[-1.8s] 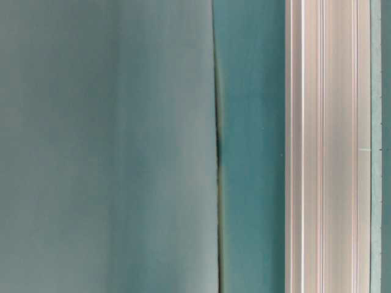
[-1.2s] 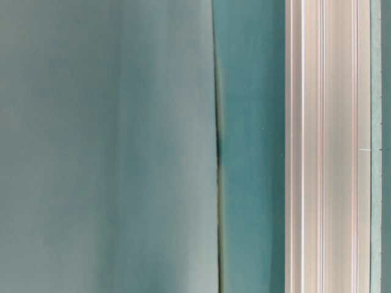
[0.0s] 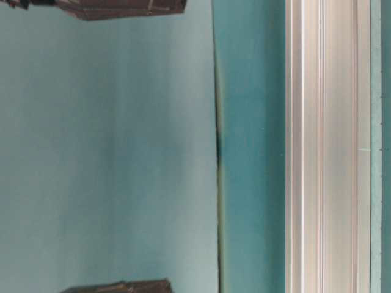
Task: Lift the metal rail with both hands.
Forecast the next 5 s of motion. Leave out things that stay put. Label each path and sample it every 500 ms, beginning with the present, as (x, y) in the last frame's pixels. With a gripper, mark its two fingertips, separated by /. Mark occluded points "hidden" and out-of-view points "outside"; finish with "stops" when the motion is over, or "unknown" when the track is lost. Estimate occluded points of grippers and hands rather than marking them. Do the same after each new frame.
silver aluminium rail: (328, 148) (328, 148) (328, 148) (328, 148) (328, 148) (328, 148) (328, 148) (327, 148) (327, 148) (322, 147) (279, 147)
left gripper: (191, 292)/(170, 286) (225, 291)/(200, 279) (260, 288)/(231, 271) (294, 286)/(261, 264) (322, 285)/(282, 262) (349, 284)/(303, 261) (376, 284)/(324, 259) (374, 283)/(332, 263) (371, 281)/(341, 267) (363, 279)/(338, 268) (317, 281)/(296, 269)
right gripper: (206, 0)/(185, 6) (226, 0)/(203, 11) (246, 0)/(220, 16) (266, 0)/(238, 21) (301, 0)/(266, 23) (335, 0)/(294, 24) (370, 1)/(322, 26) (365, 4)/(327, 24) (360, 7)/(333, 22) (353, 7)/(330, 20) (307, 6)/(288, 20)

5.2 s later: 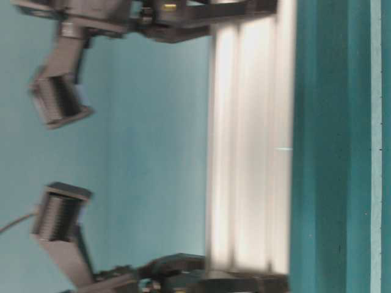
silver aluminium rail: (250, 147) (170, 146) (89, 145) (41, 145) (1, 145) hidden hidden hidden (22, 155) (116, 154) (197, 154)
left gripper: (288, 283)/(269, 270) (212, 284)/(199, 269) (137, 285)/(130, 268) outside outside outside outside outside (65, 279)/(65, 262) (152, 274)/(146, 260) (228, 270)/(216, 258)
right gripper: (277, 6)/(260, 20) (196, 3)/(185, 14) (115, 1)/(110, 9) outside outside outside outside outside (35, 12)/(37, 27) (134, 19)/(130, 34) (219, 25)/(208, 39)

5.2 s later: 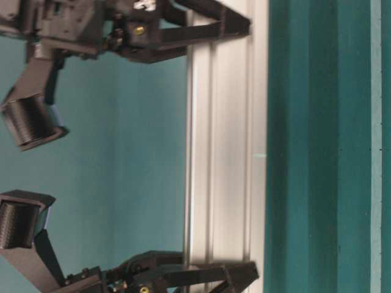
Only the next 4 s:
silver aluminium rail: (226, 154) (266, 153) (300, 154) (316, 153) (321, 151) (325, 150) stops
left gripper: (257, 269)/(243, 258) (301, 269)/(284, 258) (338, 270)/(317, 258) (354, 269)/(330, 257) (358, 267)/(334, 255) (362, 265)/(338, 254) (366, 265)/(334, 252) (372, 270)/(325, 250) (379, 275)/(324, 253)
right gripper: (250, 27)/(237, 40) (288, 26)/(272, 39) (320, 27)/(301, 40) (338, 25)/(317, 39) (345, 23)/(323, 38) (352, 22)/(329, 37) (354, 21)/(332, 36) (360, 16)/(328, 36) (370, 7)/(321, 37)

